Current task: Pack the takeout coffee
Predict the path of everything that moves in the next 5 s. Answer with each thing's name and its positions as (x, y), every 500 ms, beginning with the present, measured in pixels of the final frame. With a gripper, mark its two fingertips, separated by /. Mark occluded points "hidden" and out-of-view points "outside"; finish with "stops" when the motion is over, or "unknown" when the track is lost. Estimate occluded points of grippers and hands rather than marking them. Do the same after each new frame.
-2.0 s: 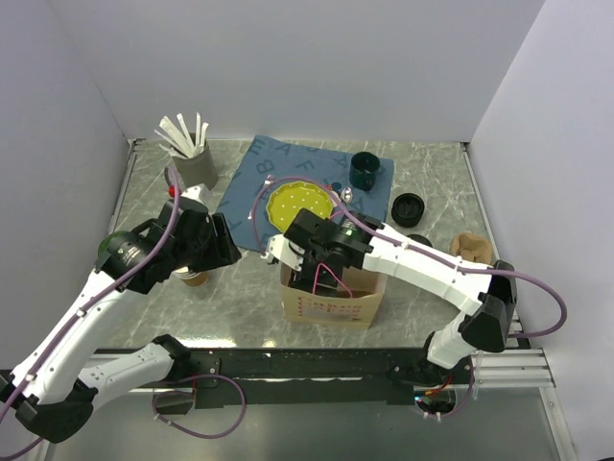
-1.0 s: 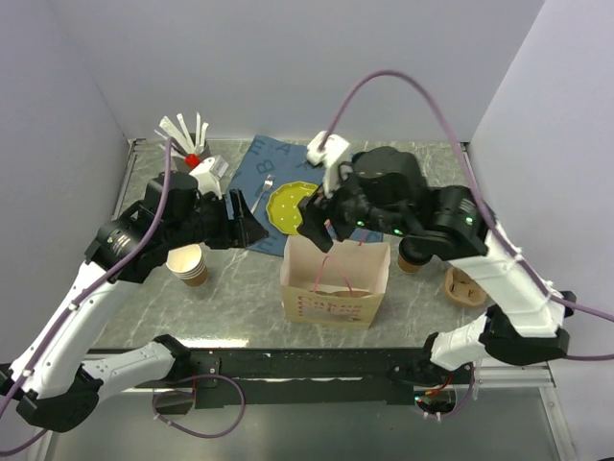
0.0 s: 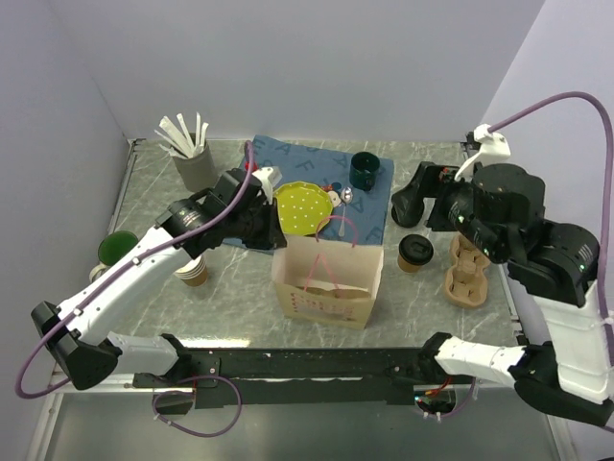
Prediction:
paper bag with pink handles: (327, 283) (315, 288) (317, 282) (316, 282) (316, 282) (317, 284) (320, 284) (314, 291) (304, 280) stops
brown cardboard cup carrier: (326, 302) (316, 307) (317, 302) (317, 302) (317, 302) (317, 302) (316, 291) (310, 292) hidden hidden (307, 301)
robot's left gripper: (285, 244)/(285, 244) (269, 251)/(272, 251) (254, 240)/(279, 240) (249, 234)/(277, 233) (254, 244)/(277, 245) (268, 259)/(278, 259) (233, 223)/(263, 221) (229, 230)/(261, 229) (252, 244)/(278, 246) (256, 231)/(281, 238) (243, 246)/(267, 248)
robot's right gripper: (393, 195)/(433, 197) (397, 204)/(437, 210) (391, 221)/(429, 225) (393, 228)/(426, 233) (370, 239)/(395, 241) (361, 256)/(368, 256) (364, 249)/(364, 249) (357, 257)/(357, 257) (343, 230)/(362, 223) (354, 247)/(378, 247) (348, 252)/(363, 251)

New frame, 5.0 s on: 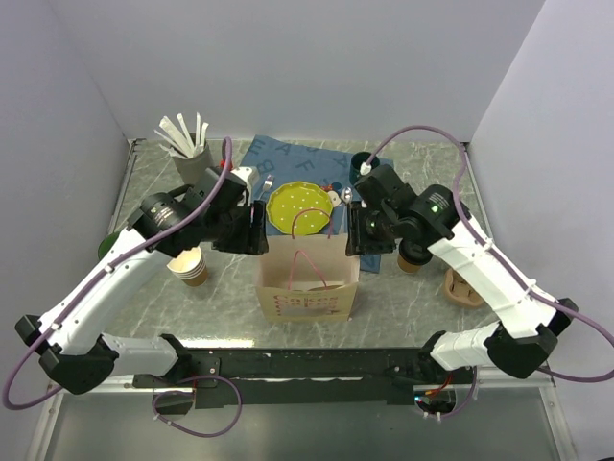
paper bag with pink handles: (307, 280) (299, 239) (303, 278) (303, 282) (309, 293) (310, 296) (310, 294) (289, 283) (286, 281) (280, 284) (260, 287)
brown cardboard cup carrier: (307, 301) (298, 266) (303, 295) (302, 285) (303, 289) (302, 292) hidden (291, 299) (291, 299) (280, 299) (253, 298)
robot's left gripper: (243, 246)/(267, 248) (271, 223)/(271, 223) (261, 259)/(261, 259) (220, 246)/(252, 247) (205, 244)/(239, 245) (212, 242)/(245, 245) (209, 239)/(242, 242) (227, 226)/(261, 233) (260, 222)/(271, 226) (255, 234)/(255, 234) (250, 245)/(251, 245)
robot's right gripper: (348, 252)/(363, 251) (340, 219)/(340, 219) (349, 252)/(349, 252) (349, 271)/(349, 271) (355, 284)/(355, 284) (355, 284)/(355, 284) (333, 261)/(334, 261) (341, 251)/(351, 248) (345, 252)/(366, 254) (334, 246)/(354, 254) (316, 246)/(336, 253)

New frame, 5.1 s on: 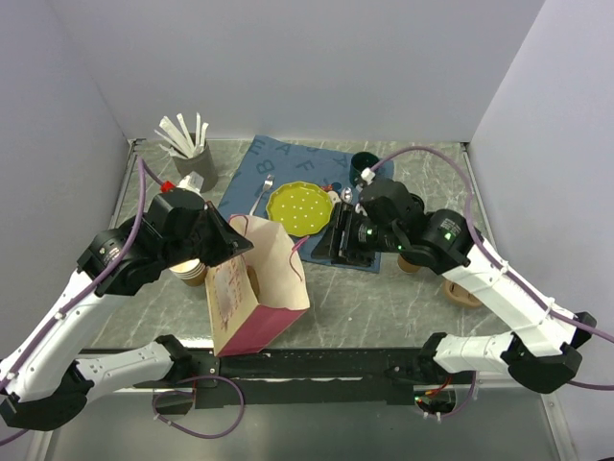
paper bag with pink handles: (254, 288) (257, 289) (272, 259) (286, 275) (303, 279) (302, 271) (299, 270) (297, 269) (293, 270) (293, 268) (295, 263)
brown cardboard cup carrier: (246, 298) (247, 299) (264, 274) (285, 279) (303, 284) (304, 274) (300, 274) (300, 276) (297, 276) (295, 274) (291, 270)
robot's left gripper: (251, 245)/(251, 244) (251, 241)/(251, 240) (230, 230)/(255, 216) (208, 211)/(241, 202) (232, 243)/(259, 246) (244, 245)/(268, 248) (254, 239)/(265, 241) (259, 234)/(259, 234) (245, 240)/(255, 243) (250, 242)/(250, 242) (246, 238)/(246, 238)
robot's right gripper: (313, 253)/(332, 258) (303, 282)/(321, 283) (311, 274)/(311, 274) (339, 267)/(339, 267) (353, 257)/(353, 257) (351, 253)/(351, 253) (349, 252)/(349, 252) (344, 250)/(344, 250) (340, 245)/(340, 245) (340, 245)/(340, 244) (336, 249)/(359, 228)

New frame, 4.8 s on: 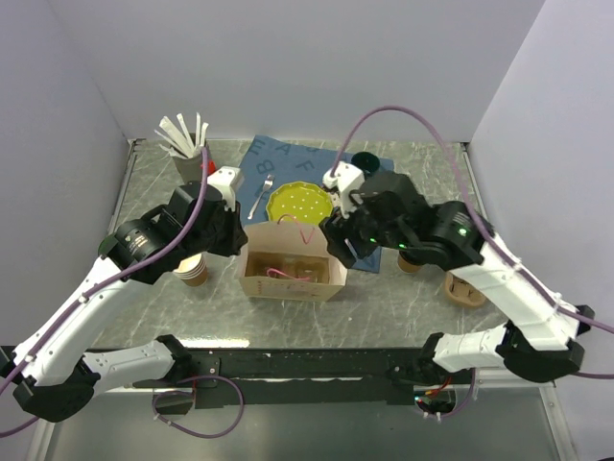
paper bag with pink handles: (293, 263) (299, 263) (299, 264) (298, 264) (297, 264) (298, 263) (304, 260) (304, 259) (306, 265) (310, 272) (308, 278)
brown coffee cup with black lid: (414, 254) (414, 254) (414, 254) (414, 254) (415, 253) (393, 217) (370, 229) (354, 261) hidden hidden hidden
robot's left gripper: (246, 238)/(246, 238) (250, 236)/(250, 236) (257, 243)/(257, 243) (258, 246)/(258, 246) (257, 247)/(257, 247) (257, 245)/(257, 245) (259, 234)/(259, 234) (264, 237)/(264, 237) (265, 243)/(265, 243) (263, 258)/(263, 258) (255, 257)/(267, 266)
robot's right gripper: (330, 249)/(350, 227) (395, 216)/(425, 215) (406, 243)/(437, 245) (404, 245)/(434, 246) (405, 246)/(431, 247) (395, 203)/(424, 200) (378, 239)/(401, 220) (358, 272)/(377, 249) (327, 284)/(345, 254) (314, 286)/(327, 254) (314, 297)/(323, 265)

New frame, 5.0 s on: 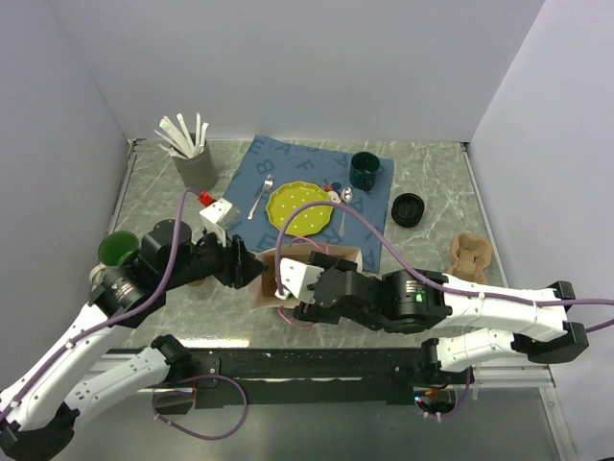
paper bag with pink handles: (308, 278) (305, 284) (302, 290) (308, 282) (321, 281) (324, 284) (323, 283) (321, 279) (322, 276) (317, 275) (312, 275)
brown cardboard cup carrier: (300, 274) (300, 276) (299, 279) hidden hidden hidden hidden (314, 274) (316, 272) hidden hidden
robot's left gripper: (254, 257)/(267, 266) (239, 275)/(254, 281) (252, 280)/(252, 280) (260, 281)/(260, 281) (262, 262)/(273, 271) (255, 280)/(269, 283) (272, 288)/(278, 289) (276, 287)/(276, 287) (279, 287)/(279, 287) (278, 291)/(278, 291) (275, 292)/(275, 292)
robot's right gripper: (314, 297)/(323, 265) (308, 307)/(317, 275) (307, 311)/(316, 280) (309, 287)/(317, 257) (321, 293)/(328, 263) (316, 296)/(327, 268) (312, 297)/(324, 269) (336, 287)/(343, 259) (331, 285)/(333, 258) (335, 276)/(337, 249) (326, 272)/(326, 245)

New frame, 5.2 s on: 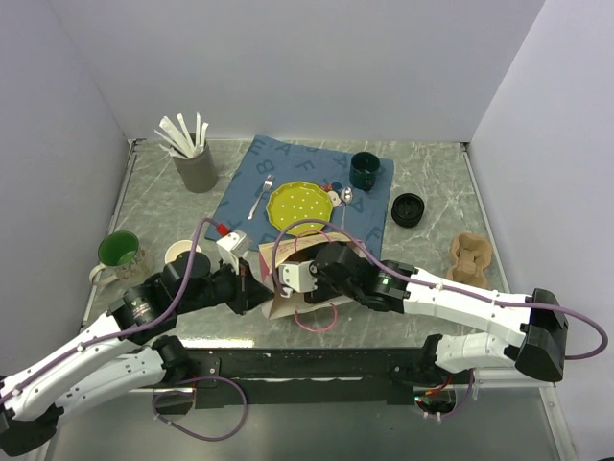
robot's left gripper: (273, 294)/(273, 294) (273, 297)/(273, 297) (273, 298)/(273, 298) (273, 298)/(273, 298) (271, 297)/(271, 297) (271, 296)/(271, 296) (273, 292)/(273, 292) (276, 287)/(276, 287) (280, 287)/(280, 287) (281, 285)/(281, 285) (272, 273)/(280, 275)
robot's right gripper: (323, 275)/(323, 247) (326, 276)/(324, 250) (325, 276)/(324, 250) (321, 276)/(322, 250) (314, 273)/(318, 247) (312, 272)/(317, 247) (318, 277)/(323, 246) (327, 286)/(331, 252) (332, 285)/(337, 251) (330, 280)/(334, 252) (320, 268)/(325, 243)

